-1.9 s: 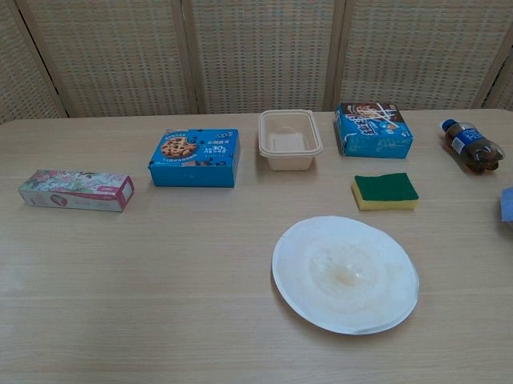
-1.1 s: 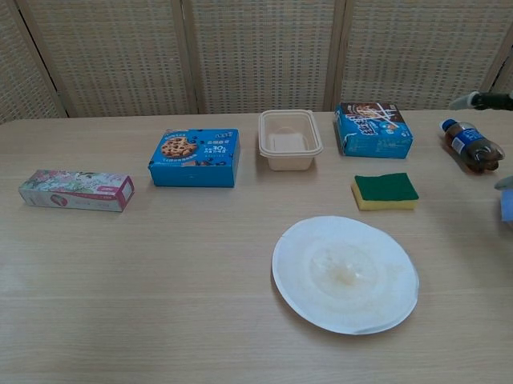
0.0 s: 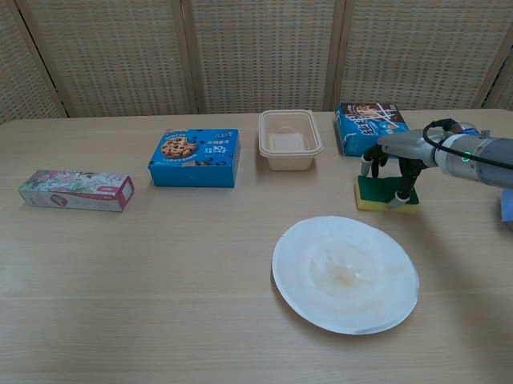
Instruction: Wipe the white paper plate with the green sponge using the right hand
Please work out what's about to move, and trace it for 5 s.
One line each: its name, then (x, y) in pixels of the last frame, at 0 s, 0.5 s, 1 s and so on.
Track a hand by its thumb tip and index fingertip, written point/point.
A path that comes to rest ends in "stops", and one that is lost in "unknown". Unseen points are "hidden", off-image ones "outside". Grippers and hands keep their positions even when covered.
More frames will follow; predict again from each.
green and yellow sponge: (386, 194) (371, 182) (356, 200) (340, 246) (328, 257) (332, 258) (346, 266) (349, 253) (368, 263) (370, 265) (362, 246)
white paper plate: (345, 275) (345, 275) (345, 275) (345, 275) (345, 275) (346, 276) (351, 278) (354, 273) (356, 274) (358, 276) (352, 272)
right robot hand: (389, 207)/(364, 174) (371, 196)/(346, 167) (360, 216)/(327, 191) (352, 261)/(311, 242) (342, 268)/(302, 255) (344, 266)/(306, 258) (355, 270)/(319, 266) (360, 258)/(323, 254) (378, 266)/(341, 262) (381, 269)/(344, 264) (371, 253)/(336, 246)

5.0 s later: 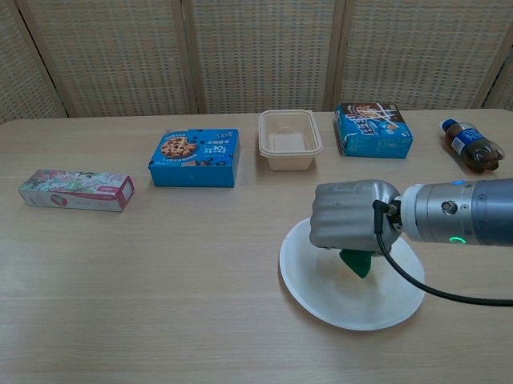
green and yellow sponge: (362, 246) (360, 261) (342, 246) (305, 220) (297, 239) (303, 258) (314, 269) (313, 249) (324, 247) (332, 261) (330, 249)
white paper plate: (352, 272) (350, 274) (342, 275) (342, 275) (342, 275) (342, 276) (353, 280) (353, 273) (352, 270) (357, 274) (358, 271)
right robot hand: (371, 253)/(336, 246) (368, 268)/(332, 262) (342, 257)/(318, 242) (291, 233)/(277, 199) (279, 247)/(273, 211) (287, 266)/(281, 232) (298, 279)/(291, 247) (296, 258)/(290, 226) (307, 255)/(301, 225) (317, 275)/(310, 244) (313, 263)/(308, 232)

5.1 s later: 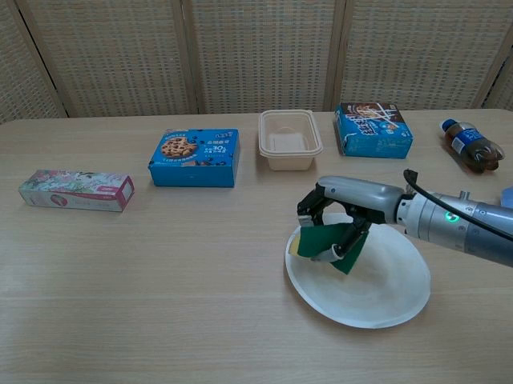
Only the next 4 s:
green and yellow sponge: (329, 246) (354, 238) (354, 260) (356, 262) (345, 195) (394, 193) (402, 196) stops
right robot hand: (312, 258)/(307, 227) (336, 249)/(332, 218) (335, 269)/(332, 238) (337, 272)/(335, 241) (324, 206)/(324, 173) (383, 208)/(371, 185) (409, 197)/(369, 153) (430, 174)/(387, 102) outside

